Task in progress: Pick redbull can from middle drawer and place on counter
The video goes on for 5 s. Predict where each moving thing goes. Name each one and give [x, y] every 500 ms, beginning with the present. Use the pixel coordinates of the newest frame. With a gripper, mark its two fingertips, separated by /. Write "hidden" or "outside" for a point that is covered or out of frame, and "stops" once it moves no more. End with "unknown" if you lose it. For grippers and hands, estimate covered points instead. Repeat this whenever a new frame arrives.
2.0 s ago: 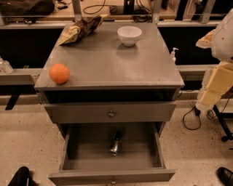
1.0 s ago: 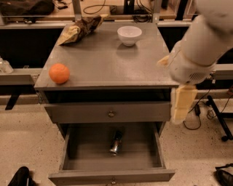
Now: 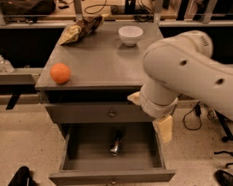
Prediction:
robot gripper with yellow fingers: [128, 98]/[167, 143] [126, 98]/[168, 140] [119, 104]/[162, 138] [112, 113]/[155, 141] [105, 123]/[148, 144] [98, 133]/[141, 149] [93, 142]/[132, 157] [93, 144]/[130, 159] [95, 143]/[131, 157] [98, 142]/[131, 156] [98, 142]/[131, 155]

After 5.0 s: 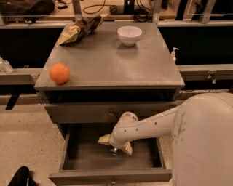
silver and blue Red Bull can: [116, 143] [116, 143] [116, 143] [118, 143] [122, 144] [124, 145] [115, 147] [115, 142] [113, 130] [112, 117] [107, 95]
robot gripper with yellow fingers: [98, 142]/[131, 155] [101, 143]/[128, 154] [107, 147]/[123, 153] [110, 147]/[122, 152] [114, 147]/[123, 153] [115, 150]/[124, 154] [106, 154]/[113, 158] [106, 150]/[112, 154] [105, 139]/[110, 144] [103, 129]/[107, 134] [99, 106]/[104, 112]

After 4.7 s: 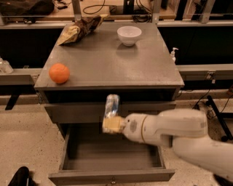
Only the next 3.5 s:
silver and blue Red Bull can: [112, 113] [105, 87] [99, 60] [93, 44] [107, 55] [128, 64] [130, 63] [126, 64]
robot gripper with yellow fingers: [103, 125]/[106, 131] [97, 96]/[103, 103] [90, 67]/[100, 75] [85, 50]/[98, 58] [99, 60]/[114, 66] [119, 67]/[134, 72] [121, 66]/[136, 71] [116, 64]/[135, 71]

